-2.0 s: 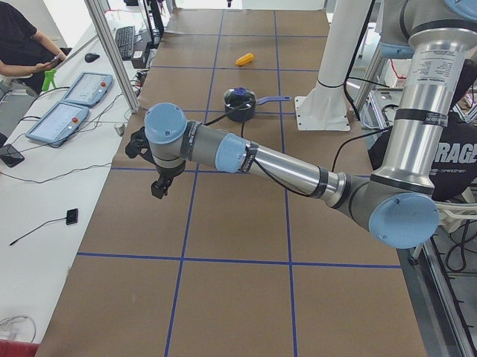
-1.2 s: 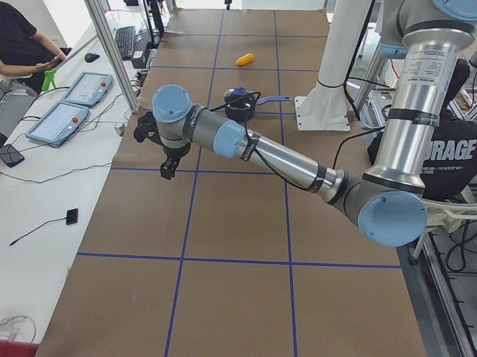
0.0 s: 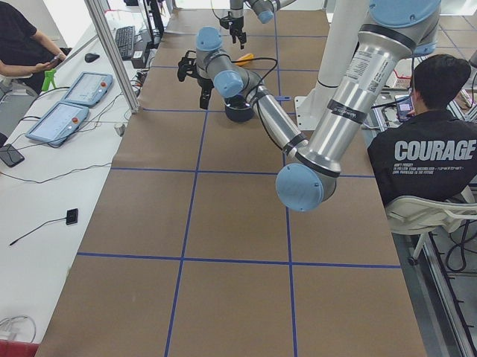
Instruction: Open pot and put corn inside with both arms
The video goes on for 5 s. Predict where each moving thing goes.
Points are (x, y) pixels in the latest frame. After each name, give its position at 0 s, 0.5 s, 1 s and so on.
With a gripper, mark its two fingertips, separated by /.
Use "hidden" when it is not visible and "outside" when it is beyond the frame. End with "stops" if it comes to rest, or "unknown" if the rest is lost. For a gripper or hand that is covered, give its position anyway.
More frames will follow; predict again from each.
yellow corn cob: (244, 59) hidden hidden hidden hidden hidden hidden (230, 44) stops
robot's left gripper: (205, 109)/(210, 90) (224, 95)/(227, 79) (230, 89)/(233, 74) (231, 87)/(233, 72) (229, 86)/(232, 71) (230, 85)/(232, 70) (232, 87)/(235, 74) (229, 91)/(232, 79) (233, 95)/(236, 83) (237, 99)/(240, 87) (238, 99)/(241, 89)
robot's right gripper: (244, 51)/(237, 46) (246, 58)/(239, 52) (249, 63)/(241, 58) (250, 65)/(243, 60) (249, 66)/(245, 63) (246, 60)/(242, 57) (237, 52)/(234, 50) (235, 50)/(232, 47) stops

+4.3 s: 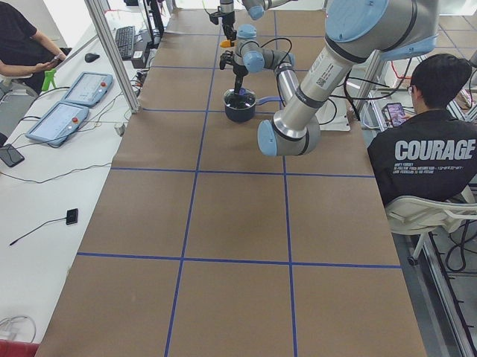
glass lid with blue knob: (239, 97) (239, 97) (239, 97) (240, 97) (242, 97) (238, 110) (231, 128) (227, 156) (225, 174) (224, 187) (222, 200)
yellow corn cob: (230, 43) (230, 43) (230, 43) (229, 43) (227, 43) (227, 48) (227, 56) (229, 69) (232, 79) (234, 87) (237, 95)
robot's left gripper: (236, 97)/(239, 86) (238, 100)/(241, 89) (238, 99)/(241, 90) (238, 99)/(241, 91) (240, 96)/(243, 88) (238, 107)/(243, 99) (227, 128)/(234, 119) (224, 155)/(231, 146) (218, 188)/(227, 177) (217, 202)/(226, 191) (217, 205)/(226, 194)
robot's right gripper: (234, 49)/(232, 46) (235, 49)/(232, 47) (235, 49)/(232, 47) (235, 49)/(232, 47) (232, 49)/(229, 47) (229, 51)/(227, 48) (230, 61)/(229, 58) (231, 76)/(230, 72) (235, 88)/(234, 84) (238, 99)/(237, 94) (240, 103)/(239, 98)

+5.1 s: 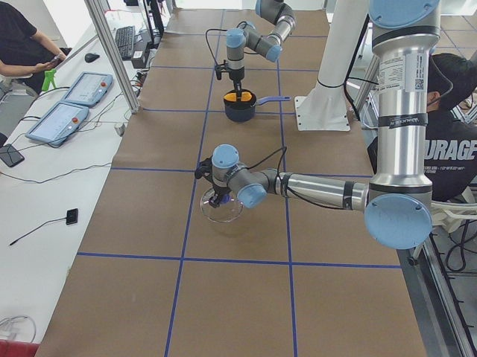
glass lid with blue knob: (221, 204) (221, 206) (221, 209) (220, 211) stops
yellow corn cob: (238, 97) (238, 100) (239, 104) stops
robot's left gripper: (217, 205)/(226, 194) (217, 205)/(226, 194) (217, 209)/(226, 198) (217, 212)/(225, 201) (216, 215)/(224, 203) (215, 215)/(223, 203) (214, 214)/(223, 201) (212, 213)/(224, 197) (203, 219)/(217, 202) (188, 227)/(205, 209) (184, 236)/(202, 216)
robot's right gripper: (240, 103)/(239, 99) (240, 104)/(238, 95) (236, 101)/(233, 92) (235, 100)/(233, 91) (235, 100)/(232, 91) (235, 100)/(232, 91) (234, 100)/(232, 91) (228, 93)/(225, 84) (216, 67)/(213, 60) (210, 38)/(207, 31) (217, 16)/(215, 10)

